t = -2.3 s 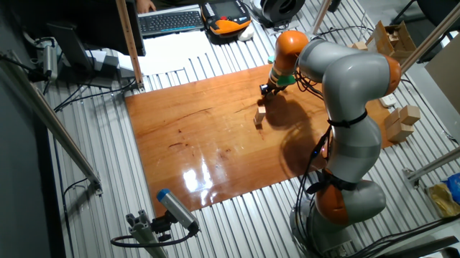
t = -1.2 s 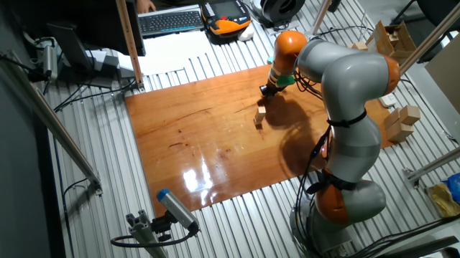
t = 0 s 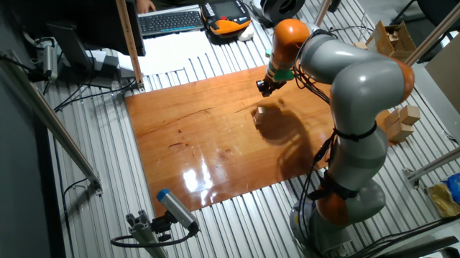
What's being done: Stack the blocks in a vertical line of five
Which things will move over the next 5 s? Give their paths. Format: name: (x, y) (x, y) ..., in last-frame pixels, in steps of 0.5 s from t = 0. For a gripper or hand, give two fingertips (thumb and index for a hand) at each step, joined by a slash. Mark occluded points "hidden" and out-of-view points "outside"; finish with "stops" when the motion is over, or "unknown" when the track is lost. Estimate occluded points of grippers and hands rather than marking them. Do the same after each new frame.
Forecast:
small wooden cube: (267, 94) (265, 96) (265, 98) (264, 100) (263, 102) (263, 104) (263, 106) stops
gripper: (262, 93)/(268, 92) (260, 96)/(266, 95) (261, 97)/(267, 97) (261, 100)/(267, 100) (259, 100)/(266, 100) (260, 102)/(266, 102) (260, 104)/(266, 104) (258, 106)/(264, 106) stops

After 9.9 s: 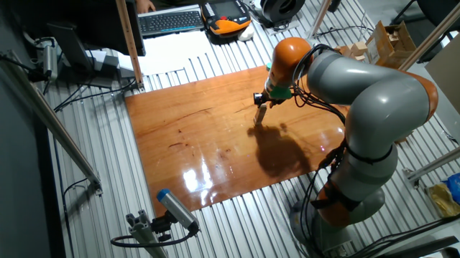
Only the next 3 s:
human hand: (155, 10)/(147, 12) (155, 10)/(147, 12) (155, 10)/(147, 12) (155, 10)/(148, 12) (156, 10)/(149, 12) (165, 9)/(160, 13) (179, 6)/(177, 14)
gripper: (258, 106)/(269, 106) (259, 103)/(269, 103) (267, 96)/(269, 96) (270, 90)/(270, 90) stops

